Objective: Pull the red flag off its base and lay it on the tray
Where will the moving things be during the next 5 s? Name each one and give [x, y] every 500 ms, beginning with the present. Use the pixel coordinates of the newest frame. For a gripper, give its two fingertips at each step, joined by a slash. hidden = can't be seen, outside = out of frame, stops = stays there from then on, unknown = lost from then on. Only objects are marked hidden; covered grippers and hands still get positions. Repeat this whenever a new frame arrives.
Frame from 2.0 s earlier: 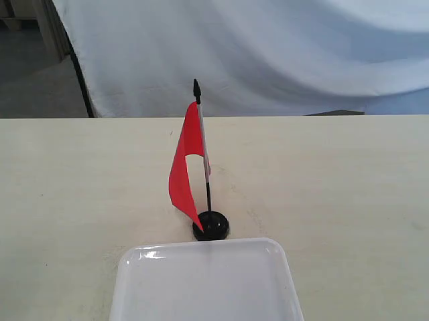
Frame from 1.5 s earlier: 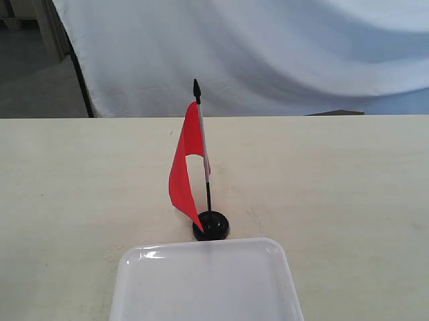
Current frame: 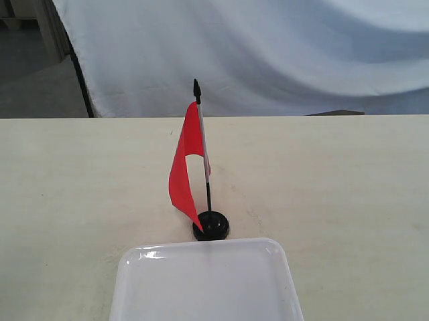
red flag on a pole: [191, 164] [191, 164] [191, 164] [191, 164] [191, 164] [191, 164] [191, 164] [191, 163] [190, 152] [202, 151] [207, 205]
robot's right gripper: outside outside outside [406, 115]/outside [268, 187]/[292, 170] [216, 198]/[239, 182] [192, 183]/[215, 170] [201, 182]/[204, 180] [199, 167]/[202, 165] [220, 162]/[223, 160] [285, 235]/[287, 232]

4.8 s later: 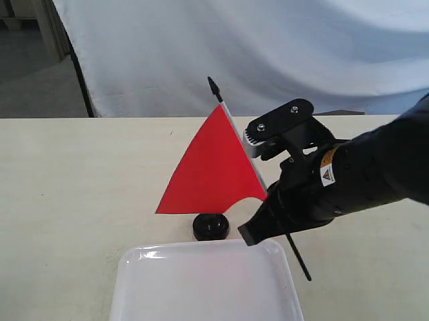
red flag on a pole: [220, 174] [188, 253] [181, 270] [180, 270] [177, 279] [177, 285] stops
robot's right gripper: [266, 204]/[269, 201] [244, 277]/[245, 272] [243, 271]/[244, 267] [238, 263]/[239, 259] [229, 288]/[230, 284] [230, 314]/[238, 272] [233, 307]/[241, 267] [246, 276]/[246, 275] [291, 223]/[291, 223] [389, 201]/[389, 201] [418, 193]/[418, 193]

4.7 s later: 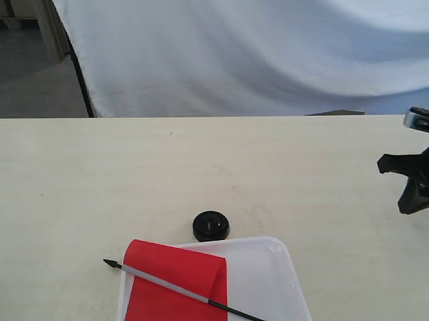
robot's right gripper: [407, 206]/[407, 206] [415, 186]/[416, 186] outside outside outside outside outside outside outside outside outside

